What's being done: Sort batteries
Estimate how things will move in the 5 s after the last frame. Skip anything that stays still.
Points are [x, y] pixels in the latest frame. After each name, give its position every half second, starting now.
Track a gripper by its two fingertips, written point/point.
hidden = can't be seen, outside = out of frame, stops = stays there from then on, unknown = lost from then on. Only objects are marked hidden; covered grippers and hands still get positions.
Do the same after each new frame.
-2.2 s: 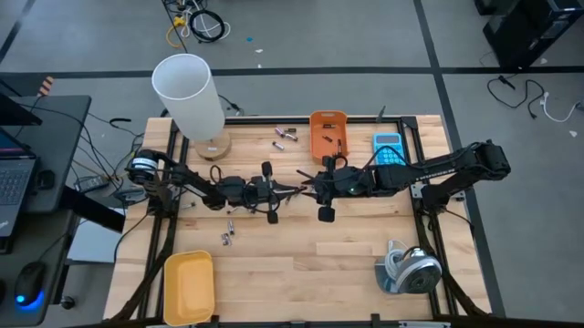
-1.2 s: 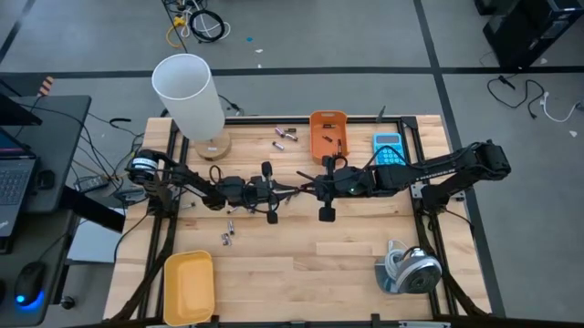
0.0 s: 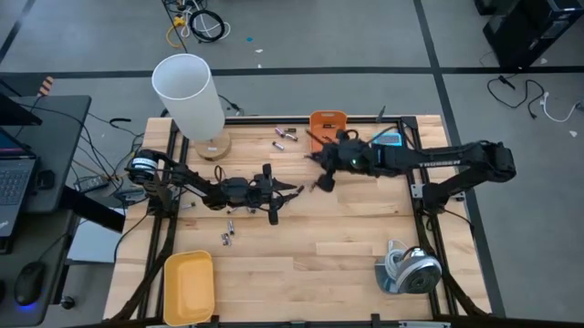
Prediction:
robot's left gripper: [297, 187]/[298, 194] [297, 188]/[298, 195] [297, 188]/[298, 195] [297, 189]/[298, 196] [297, 189]/[298, 196] [294, 199]/[294, 206] [286, 195]/[288, 201] [285, 196]/[286, 202] [286, 195]/[288, 201] [289, 196]/[291, 203] [288, 199]/[290, 205]
robot's right gripper: [311, 157]/[311, 156] [331, 148]/[332, 148] [337, 150]/[338, 149] [336, 150]/[338, 149] [335, 150]/[338, 148] [331, 150]/[334, 148] [328, 152]/[331, 150] stops

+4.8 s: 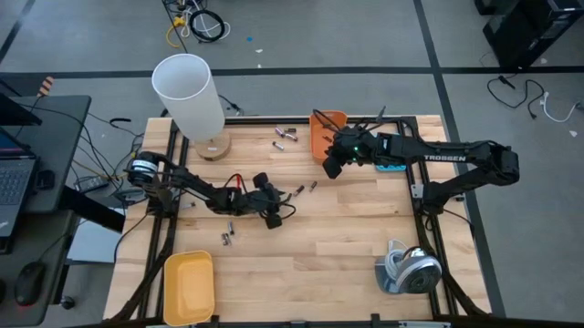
black and copper battery: [288, 198] [288, 198] [288, 198] [288, 197] [286, 190] [277, 172] [267, 156] [266, 160] stops
robot's left gripper: [286, 194]/[288, 201] [286, 199]/[288, 206] [285, 196]/[289, 207] [284, 193]/[287, 203] [284, 197]/[285, 199] [284, 197]/[284, 197] [290, 194]/[290, 195] [295, 189]/[299, 197] stops

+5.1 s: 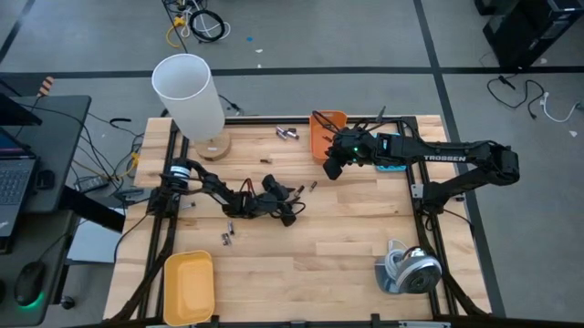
black and copper battery: [299, 191] [301, 191] [301, 191] [306, 191] [302, 190] [301, 193] [303, 196] [305, 197] [306, 198] [307, 188] [308, 175]
robot's right gripper: [325, 153]/[328, 151] [325, 153]/[328, 151] [325, 154]/[328, 151] [322, 163]/[324, 160] [316, 178]/[317, 173] [306, 196]/[306, 190] [305, 201]/[305, 189] [305, 205]/[305, 192] [305, 203]/[305, 194] stops

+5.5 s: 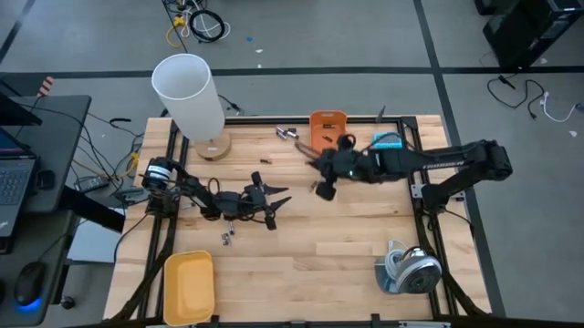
black and copper battery: [309, 162] hidden hidden hidden hidden [330, 149] [330, 149] hidden [330, 149] stops
robot's left gripper: [288, 188]/[291, 196] [285, 184]/[288, 192] [270, 178]/[273, 186] [267, 179]/[270, 187] [268, 179]/[270, 187] [268, 179]/[270, 187] [268, 179]/[271, 187] [267, 177]/[271, 184] [282, 186]/[285, 193] [275, 178]/[276, 184] [265, 163]/[265, 168]
robot's right gripper: [313, 164]/[314, 161] [316, 134]/[317, 132] [313, 137]/[315, 135] [327, 145]/[329, 143] [326, 150]/[328, 149] [323, 151]/[325, 148] [321, 149]/[323, 146] [312, 157]/[314, 153] [308, 190]/[308, 186] [324, 194]/[324, 190] [336, 187]/[336, 183]

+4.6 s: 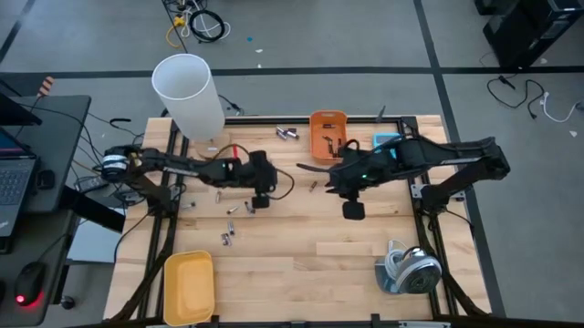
robot's left gripper: [275, 177]/[275, 183] [262, 161]/[263, 166] [265, 162]/[265, 167] [265, 164]/[265, 168] [266, 166]/[266, 170] [266, 155]/[267, 160] [265, 153]/[265, 161] [264, 155]/[264, 164] [265, 158]/[265, 166] [264, 161]/[264, 164] [266, 163]/[266, 163]
robot's right gripper: [327, 193]/[327, 189] [337, 186]/[337, 182] stops

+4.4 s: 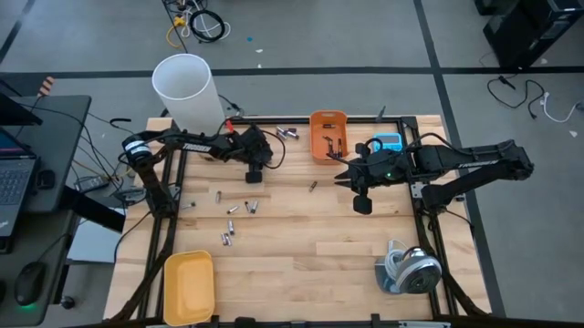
robot's left gripper: [264, 160]/[264, 165] [265, 162]/[265, 163] [269, 162]/[269, 162] [273, 165]/[273, 165] [291, 173]/[291, 173] [307, 180]/[307, 180] [313, 183]/[314, 186] [312, 179]/[316, 187] [310, 182]/[315, 191] stops
robot's right gripper: [335, 184]/[336, 181] [335, 184]/[335, 180] [333, 183]/[333, 179] [330, 185]/[331, 182] [321, 186]/[322, 182] [334, 184]/[335, 181] [344, 179]/[345, 176] stops

